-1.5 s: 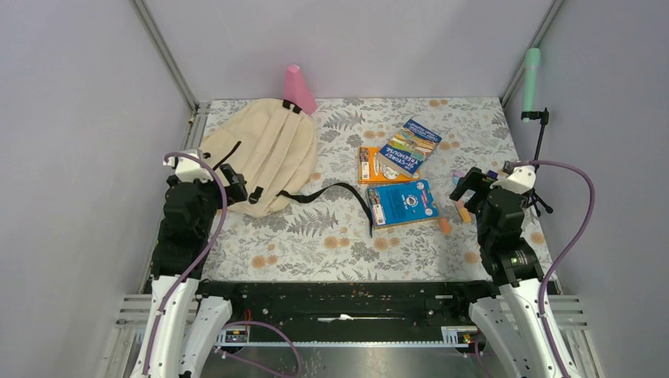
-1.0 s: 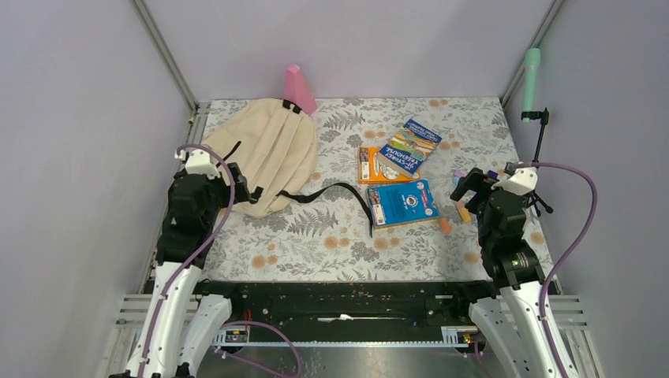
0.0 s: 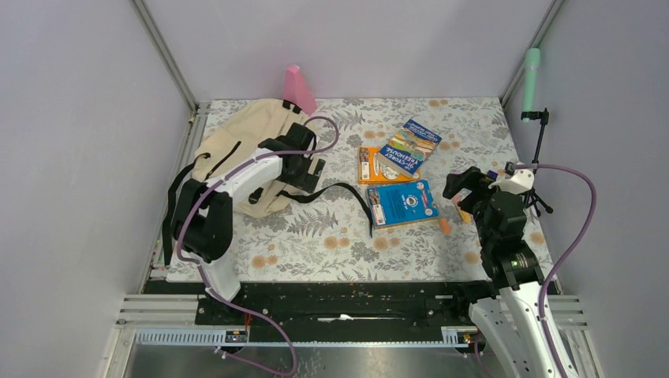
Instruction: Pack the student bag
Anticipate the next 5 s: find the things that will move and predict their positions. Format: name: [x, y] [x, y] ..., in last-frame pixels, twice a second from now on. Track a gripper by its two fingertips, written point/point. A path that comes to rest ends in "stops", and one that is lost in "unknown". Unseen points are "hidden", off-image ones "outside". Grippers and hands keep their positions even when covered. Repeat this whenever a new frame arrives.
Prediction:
beige backpack: [259, 157] [259, 157] [259, 157] [259, 158] [258, 159] [279, 174] [293, 183] [303, 192] [311, 200] [325, 210] [339, 232]
robot's left gripper: [282, 179]/[308, 190] [278, 184]/[304, 196] [278, 188]/[303, 201] [285, 193]/[290, 195] [284, 185]/[285, 186] [298, 197]/[298, 197] [314, 208]/[315, 208] [322, 214]/[323, 214] [335, 222]/[335, 222] [331, 206]/[345, 226] [304, 151]/[327, 171]
robot's right gripper: [449, 174]/[478, 186] [443, 173]/[469, 184] [441, 172]/[467, 184] [440, 173]/[466, 184] [437, 175]/[463, 185] [414, 184]/[438, 192] [365, 191]/[385, 201] [340, 185]/[357, 195] [346, 188]/[352, 191] [361, 192]/[361, 192] [369, 215]/[369, 215]

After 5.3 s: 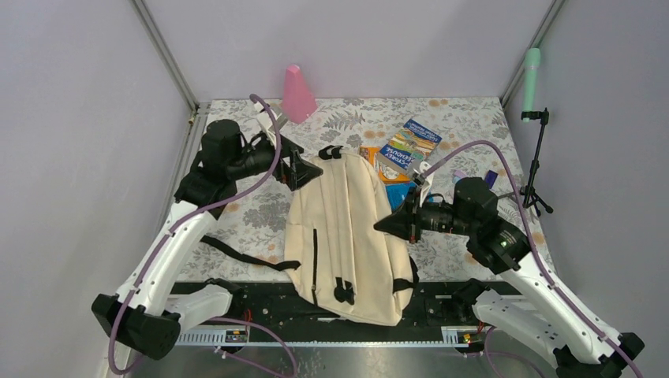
beige backpack: [346, 237] [352, 242] [354, 245] [355, 239] [344, 214] [300, 167] [308, 166] [322, 174] [330, 178] [333, 178] [335, 183]
robot's left gripper: [303, 149]/[322, 169] [302, 157]/[315, 173] [308, 175]/[316, 188] [316, 183]/[317, 186] [303, 173]/[303, 173] [257, 156]/[258, 156] [281, 170]/[282, 170] [305, 194]/[306, 194] [314, 194]/[314, 195] [321, 198]/[322, 199] [334, 211]/[334, 212]
robot's right gripper: [374, 224]/[374, 224] [380, 236]/[380, 236] [381, 241]/[381, 241] [382, 238]/[382, 238] [392, 216]/[415, 195] [410, 200]/[440, 191] [392, 199]/[418, 198] [377, 193]/[394, 200] [366, 190]/[378, 201] [352, 184]/[365, 195] [357, 176]/[367, 182]

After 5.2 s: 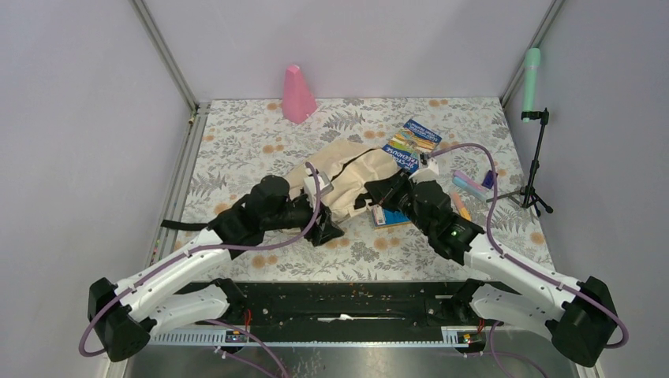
beige backpack: [338, 184] [341, 200] [342, 205] [342, 205] [342, 205] [342, 205] [342, 205] [342, 204] [341, 204] [338, 202] [332, 201]
robot's left gripper: [334, 215]/[344, 231] [316, 183]/[335, 207] [284, 195]/[310, 196] [276, 227]/[300, 219] [276, 229]/[298, 221] [283, 226]/[292, 222] [283, 226]/[292, 222] [283, 225]/[291, 222] [284, 222]/[290, 220] [278, 214]/[282, 212] [273, 212]/[275, 211]
robot's right gripper: [367, 183]/[368, 184] [381, 221]/[403, 224] [398, 216]/[426, 216] [370, 228]/[392, 218] [349, 245]/[368, 229] [319, 253]/[335, 237] [311, 244]/[325, 235] [317, 243]/[318, 242] [316, 246]/[316, 246] [319, 259]/[319, 259] [326, 259]/[326, 259]

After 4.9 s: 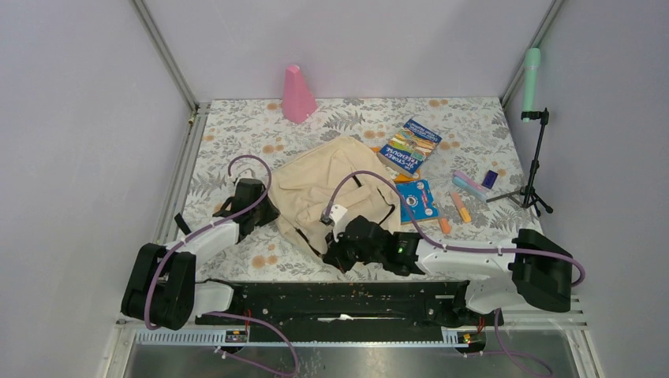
beige backpack: [333, 202] [328, 199] [325, 197] [324, 198] [323, 199] [323, 199] [323, 199] [323, 199] [325, 199] [324, 199] [319, 201]
robot's left gripper: [274, 212]/[277, 211] [268, 211]/[270, 210] [265, 211]/[266, 210] [255, 193]/[279, 185] [315, 209]/[331, 230] [334, 224]/[344, 248] [342, 231]/[350, 251] [346, 239]/[347, 240] [345, 235]/[345, 235] [340, 227]/[340, 227] [318, 206]/[318, 207]
robot's right gripper: [324, 259]/[324, 259] [334, 253]/[334, 253] [347, 245]/[347, 245] [347, 244]/[347, 244] [353, 231]/[353, 231] [357, 232]/[357, 232] [357, 232]/[357, 232] [362, 230]/[362, 230] [374, 219]/[374, 219] [382, 212]/[382, 212] [386, 208]/[386, 208]

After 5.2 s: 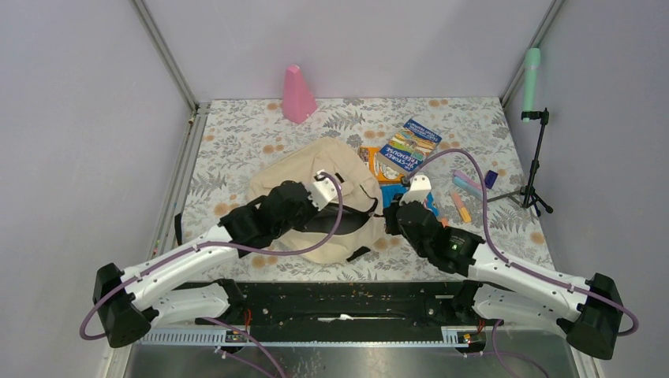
beige backpack: [317, 202] [309, 204] [308, 206] [309, 208] [309, 209] [309, 209] [309, 209] [310, 210] [310, 213] [312, 218] [310, 219]
robot's left gripper: [312, 202]/[312, 202] [294, 197]/[295, 197] [295, 172]/[318, 194] [330, 190]/[344, 211] [344, 212]/[354, 228] [348, 222]/[357, 235] [351, 227]/[354, 233] [350, 228]/[350, 229] [345, 229]/[345, 230] [340, 227]/[341, 227] [328, 217]/[329, 217]
robot's right gripper: [385, 209]/[385, 209] [376, 215]/[376, 215] [363, 221]/[363, 221] [369, 222]/[369, 222] [371, 222]/[371, 222] [372, 222]/[372, 222] [373, 222]/[373, 222] [380, 218]/[380, 218] [381, 215]/[381, 215] [381, 212]/[381, 212] [371, 205]/[371, 205]

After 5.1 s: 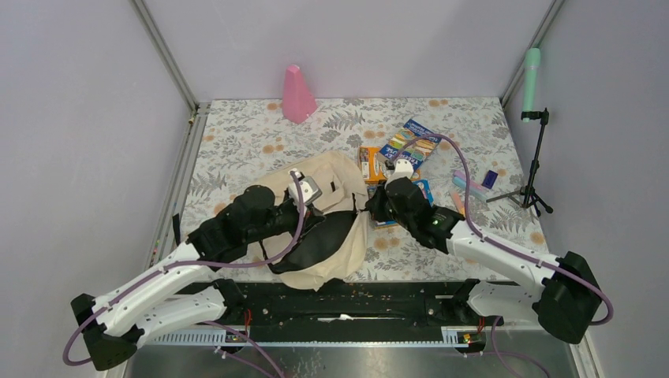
beige backpack: [309, 219] [309, 222] [305, 221] [304, 216] [302, 218] [300, 223] stops
robot's left gripper: [325, 215]/[325, 215] [318, 210]/[318, 211] [311, 208]/[312, 208] [310, 207]/[311, 208] [306, 200]/[307, 201] [298, 186]/[299, 186] [295, 180]/[295, 180] stops
robot's right gripper: [369, 203]/[369, 203] [371, 198]/[371, 198] [358, 191]/[358, 191] [353, 172]/[353, 172] [341, 169]/[342, 169] [378, 170]/[406, 172] [422, 161]/[442, 177] [419, 153]/[431, 172] [423, 145]/[432, 165] [417, 138]/[424, 158] [418, 134]/[421, 147]

